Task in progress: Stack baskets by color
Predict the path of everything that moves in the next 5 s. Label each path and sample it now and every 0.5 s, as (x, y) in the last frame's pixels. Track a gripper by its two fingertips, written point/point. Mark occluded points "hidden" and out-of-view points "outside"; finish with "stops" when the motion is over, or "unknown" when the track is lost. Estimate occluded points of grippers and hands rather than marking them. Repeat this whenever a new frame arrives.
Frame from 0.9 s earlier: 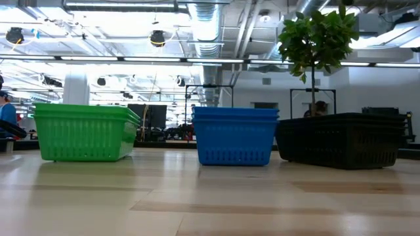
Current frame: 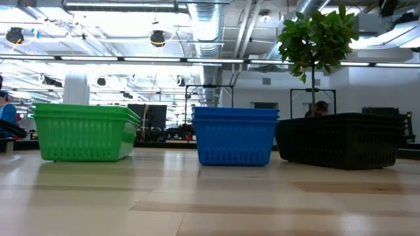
robot's left gripper: outside outside (100, 4)/outside (102, 26)/outside (114, 57)/(102, 33) (116, 66)/(109, 46) stops
robot's right gripper: outside outside (342, 1)/(335, 17) (341, 23)/(332, 38) (340, 30)/(332, 44) (339, 50)/(331, 62) stops

